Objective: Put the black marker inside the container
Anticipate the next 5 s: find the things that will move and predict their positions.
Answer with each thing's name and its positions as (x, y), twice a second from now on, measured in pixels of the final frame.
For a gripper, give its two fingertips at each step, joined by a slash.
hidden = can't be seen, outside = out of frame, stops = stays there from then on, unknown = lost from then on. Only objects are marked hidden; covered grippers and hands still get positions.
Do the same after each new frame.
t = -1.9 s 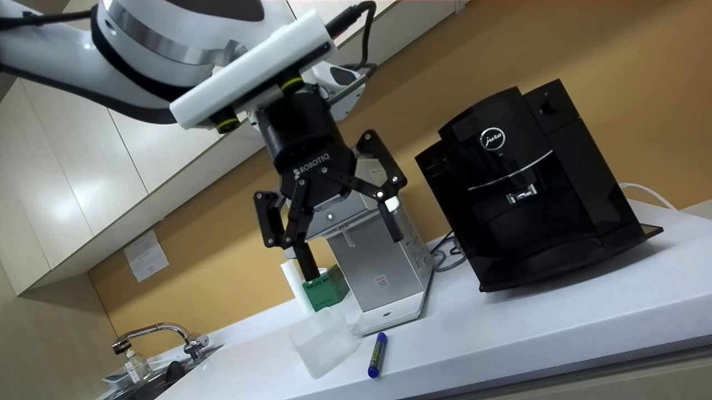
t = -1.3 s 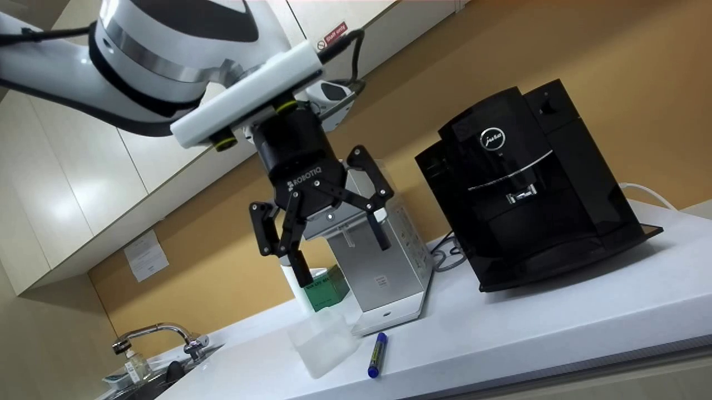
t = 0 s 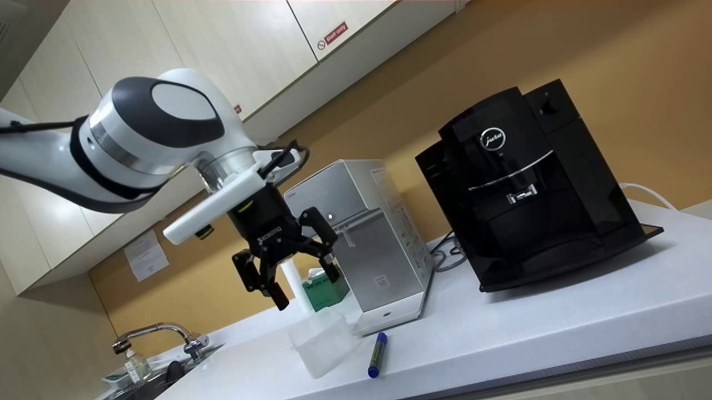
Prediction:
marker with blue cap: (378, 354) (378, 354) (378, 354) (378, 354) (378, 354) (378, 354) (378, 354) (378, 354) (378, 354) (375, 348) (347, 321)
gripper: (335, 281)/(287, 306) (318, 311)/(284, 325) (332, 318)/(298, 328) (347, 317)/(312, 326) (354, 324)/(317, 337) (366, 333)/(327, 349) (378, 338)/(339, 353) (391, 344)/(352, 357) (392, 355)/(368, 362) (386, 350)/(376, 352) (360, 313)/(351, 317)

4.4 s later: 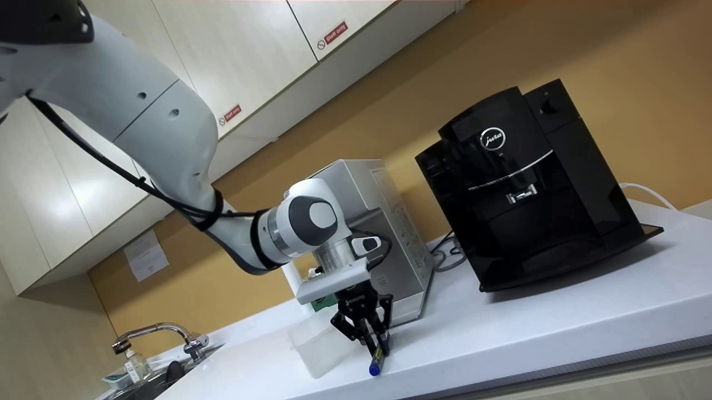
marker with blue cap: (378, 354) (357, 326) (307, 309) (269, 327) (271, 336) (280, 334) (288, 328) (296, 322) (306, 318) (316, 321) (319, 327)
gripper: (386, 353)/(377, 356) (368, 321)/(359, 325) (314, 308)/(305, 312) (273, 327)/(263, 331) (278, 335)/(269, 339) (285, 333)/(277, 336) (298, 314)/(291, 317) (302, 315)/(294, 318) (312, 316)/(305, 320) (322, 319)/(315, 324) (325, 326)/(318, 330)

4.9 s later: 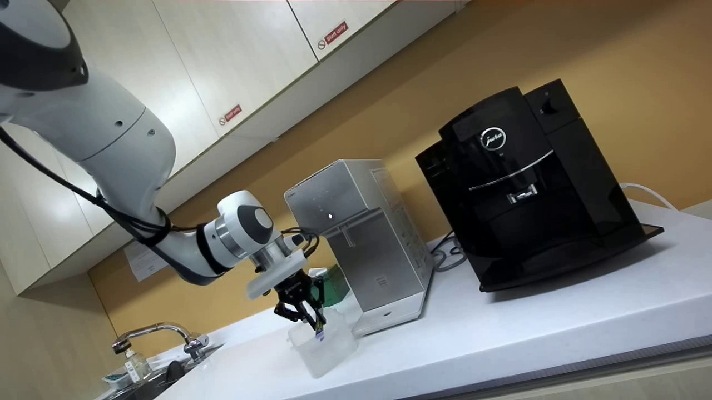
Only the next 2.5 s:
marker with blue cap: (318, 326) (320, 333) (320, 345) (319, 357) stops
translucent plastic container: (324, 342) (324, 342) (319, 348) stops
gripper: (324, 323)/(317, 328) (325, 332)/(318, 337) (324, 342)/(317, 347) (324, 357)/(317, 362) (327, 350)/(313, 360) (331, 324)/(302, 345)

